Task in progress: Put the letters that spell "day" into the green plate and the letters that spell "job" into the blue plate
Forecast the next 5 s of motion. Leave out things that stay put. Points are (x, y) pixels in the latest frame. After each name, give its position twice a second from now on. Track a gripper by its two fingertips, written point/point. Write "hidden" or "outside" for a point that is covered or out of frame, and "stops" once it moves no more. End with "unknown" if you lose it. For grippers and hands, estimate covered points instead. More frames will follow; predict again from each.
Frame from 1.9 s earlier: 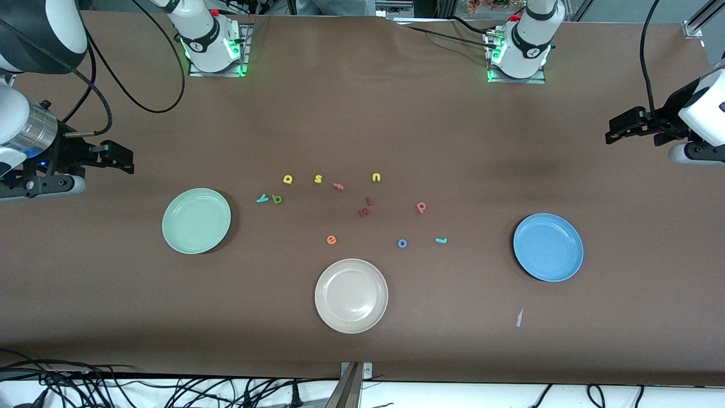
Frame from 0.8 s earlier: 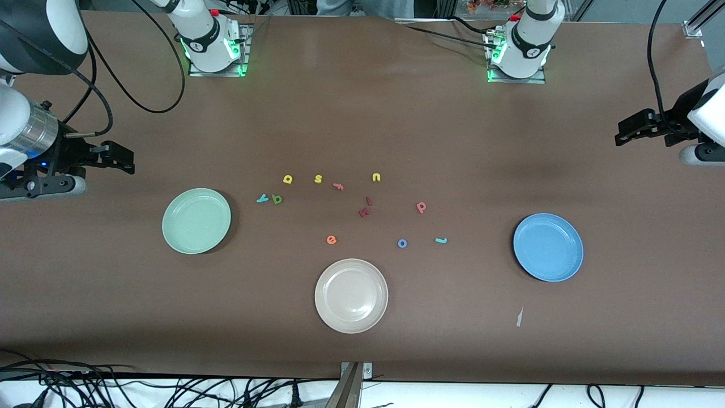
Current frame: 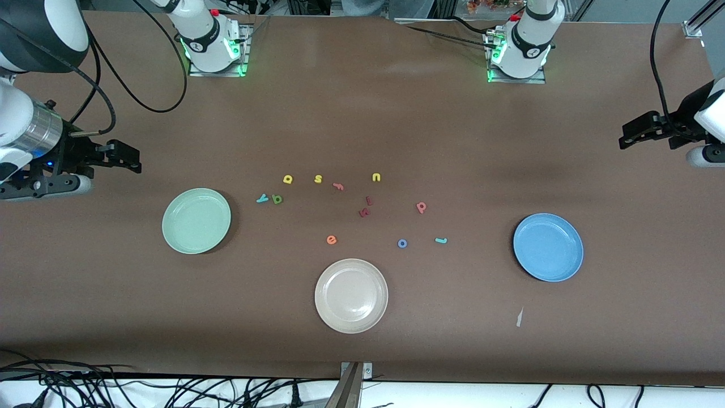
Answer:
robot's left gripper: (621, 144)/(668, 144) (622, 146)/(669, 146) (622, 147)/(669, 146) (622, 147)/(668, 147) (621, 149)/(667, 149) (621, 149)/(667, 149) (621, 149)/(667, 149) (621, 150)/(667, 150) (621, 151)/(667, 151) (621, 154)/(667, 154) (572, 189)/(613, 185)
robot's right gripper: (95, 174)/(138, 169) (96, 174)/(139, 169) (96, 174)/(139, 169) (95, 174)/(138, 169) (97, 174)/(140, 170) (98, 175)/(141, 170) (98, 175)/(141, 170) (98, 175)/(141, 170) (98, 175)/(141, 170) (102, 178)/(144, 173) (120, 187)/(161, 180)

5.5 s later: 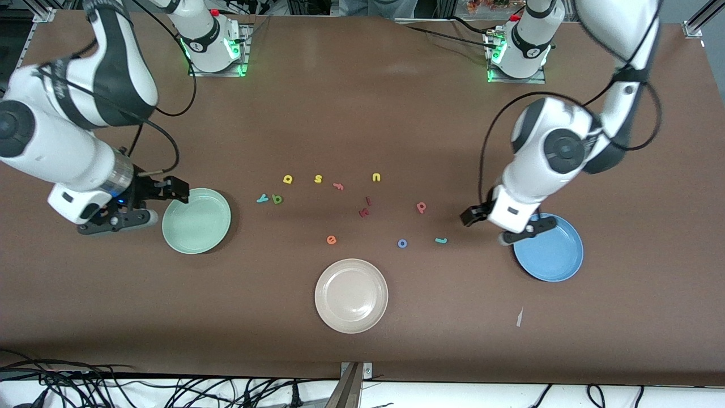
robot's left gripper: (465, 223)/(496, 212) (422, 227)/(449, 216) (412, 221)/(438, 211) (413, 216)/(431, 209) (415, 213)/(426, 209) (417, 212)/(424, 209) (437, 218)/(445, 215) (502, 239)/(510, 236) (549, 247)/(561, 244) (522, 264)/(545, 245) (474, 275)/(483, 246)
robot's right gripper: (148, 208)/(186, 200) (207, 211)/(240, 208) (236, 197)/(263, 206) (248, 192)/(271, 205) (252, 192)/(271, 204) (255, 195)/(272, 204) (258, 197)/(269, 203) (262, 198)/(268, 202) (257, 200)/(264, 203) (217, 207)/(225, 209) (195, 209)/(209, 212)

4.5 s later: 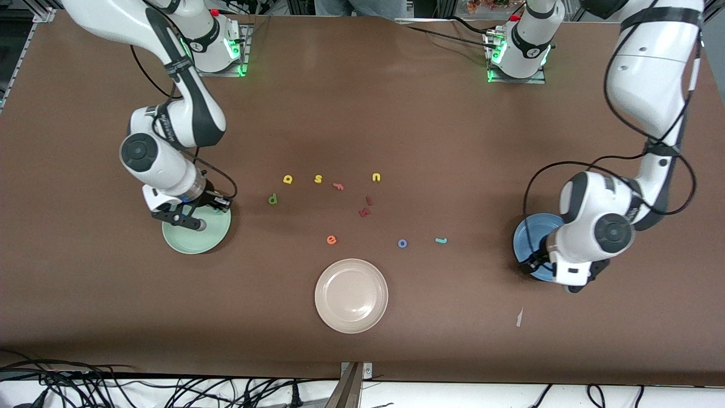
green letter d: (273, 199) (273, 199) (273, 199) hidden (273, 200) (272, 201) (271, 202) (269, 202) (266, 203) (229, 210) (215, 213)
robot's left gripper: (525, 264)/(547, 245) (475, 275)/(486, 246) (448, 275)/(452, 244) (444, 266)/(445, 237) (443, 257)/(444, 232) (442, 253)/(442, 230) (440, 249)/(441, 229) (439, 245)/(439, 234) (439, 240)/(439, 237) (467, 251)/(467, 248) (515, 250)/(517, 247)
robot's right gripper: (219, 207)/(227, 209) (195, 209)/(209, 212) (227, 201)/(243, 207) (257, 196)/(273, 203) (266, 195)/(281, 202) (268, 195)/(282, 201) (271, 196)/(279, 200) (273, 197)/(276, 199) (272, 198)/(274, 199) (239, 204)/(242, 205) (207, 208)/(217, 210)

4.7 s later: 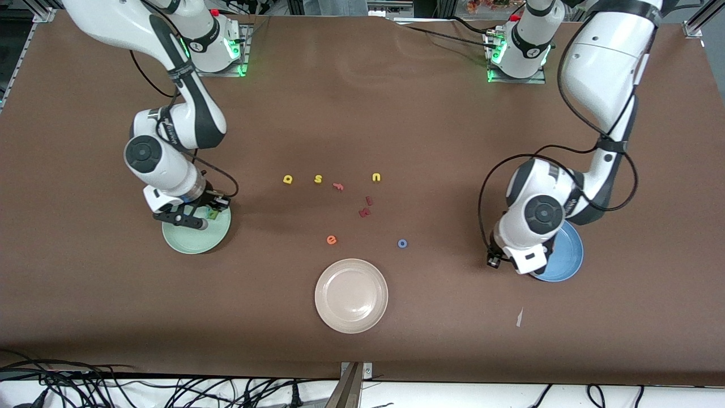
yellow letter a: (288, 179) (288, 179) (288, 179) hidden hidden (288, 179) (273, 182) (246, 188) (220, 194) (209, 200) (202, 206)
robot's left gripper: (489, 251)/(490, 248) (532, 249)/(535, 247) (540, 249)/(558, 243) (458, 246)/(488, 238) (410, 243)/(440, 239) (394, 242)/(422, 240) (393, 240)/(414, 238) (399, 241)/(408, 240) (411, 242)/(420, 241) (485, 252)/(495, 250) (540, 243)/(549, 242)
robot's right gripper: (219, 208)/(222, 208) (208, 207)/(221, 210) (245, 194)/(259, 201) (265, 184)/(280, 192) (279, 176)/(294, 184) (281, 175)/(295, 182) (287, 177)/(294, 180) (280, 178)/(287, 181) (224, 189)/(233, 191) (178, 198)/(192, 199) (161, 203)/(193, 205)

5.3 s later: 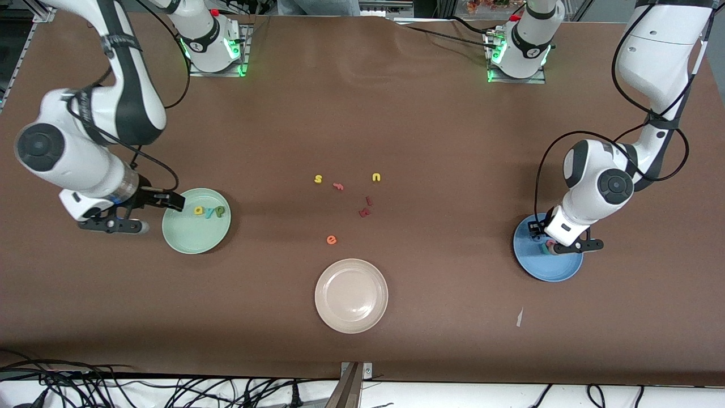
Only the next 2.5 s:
robot's left gripper: (534, 234)/(547, 233) (562, 231)/(595, 226) (602, 219)/(637, 213) (636, 168)/(677, 163) (617, 149)/(661, 148) (616, 146)/(659, 144)
robot's right gripper: (144, 205)/(179, 208) (108, 179)/(149, 182) (97, 167)/(140, 168) stops

